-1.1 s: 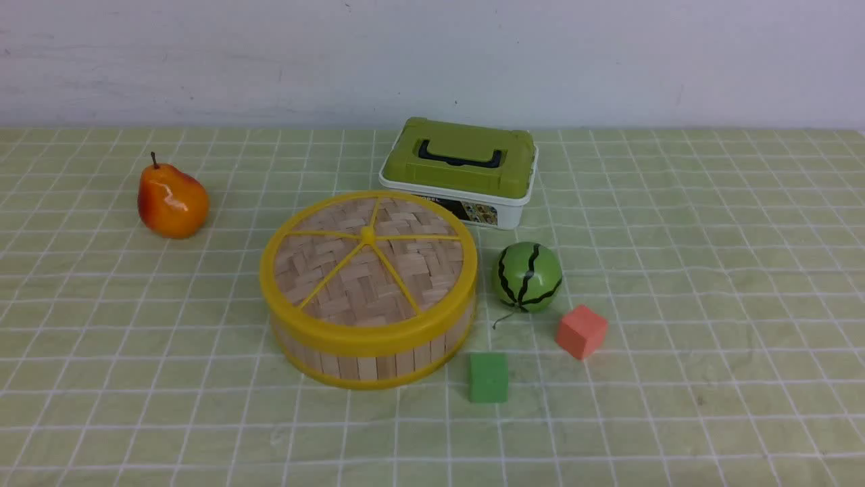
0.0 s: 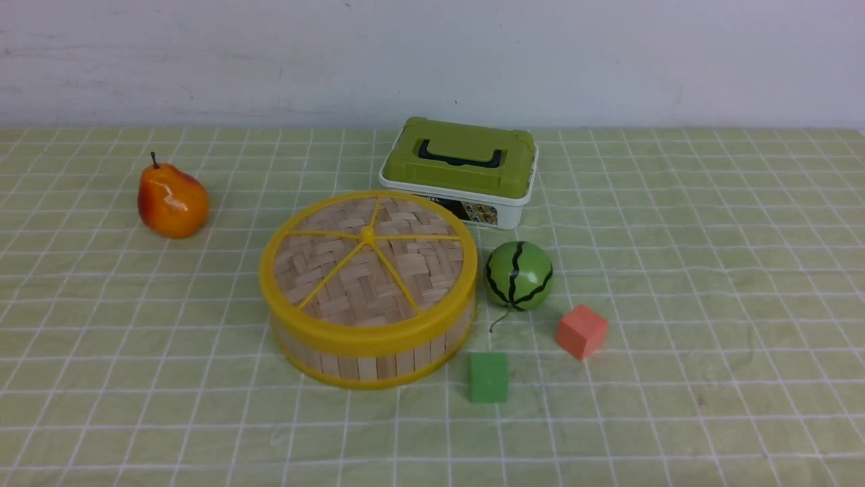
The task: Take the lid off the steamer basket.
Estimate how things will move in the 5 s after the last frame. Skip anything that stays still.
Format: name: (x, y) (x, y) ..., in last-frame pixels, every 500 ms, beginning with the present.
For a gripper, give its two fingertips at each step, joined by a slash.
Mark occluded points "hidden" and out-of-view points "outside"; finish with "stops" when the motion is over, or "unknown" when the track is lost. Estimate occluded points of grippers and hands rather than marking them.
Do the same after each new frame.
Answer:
yellow-rimmed woven steamer lid: (369, 268) (369, 268) (369, 268) (369, 268) (369, 268) (369, 268) (369, 268) (369, 268) (369, 268) (366, 257) (286, 208)
robot's left gripper: outside outside outside outside (111, 101)/(111, 101) (368, 166)/(368, 166) (351, 199)/(367, 201) (342, 216)/(383, 228) (356, 231)/(387, 241) (361, 234)/(373, 236) (320, 122)/(334, 124)

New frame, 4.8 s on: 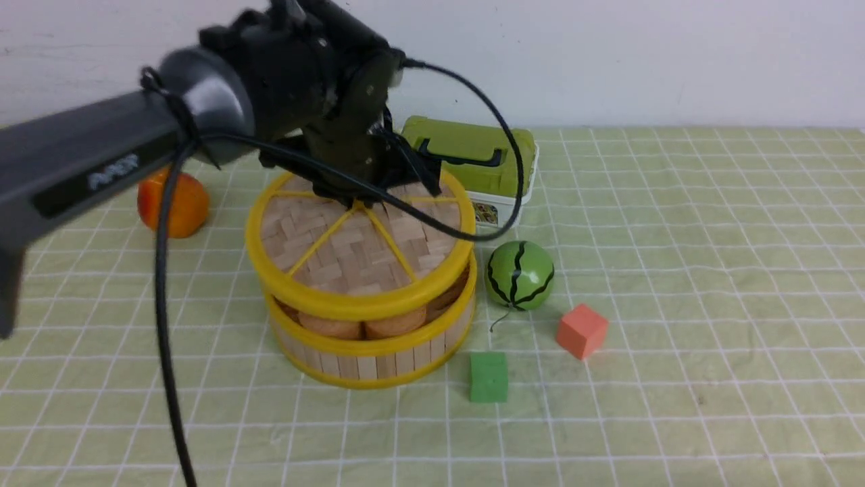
yellow-rimmed woven steamer lid: (361, 234) (138, 157) (149, 263) (156, 311) stops
robot's left gripper: (354, 196)/(367, 197) (130, 109)/(147, 109) (129, 267)/(142, 266) (80, 188)/(122, 179) outside (39, 388)/(39, 388) (19, 405)/(19, 405) outside outside stops

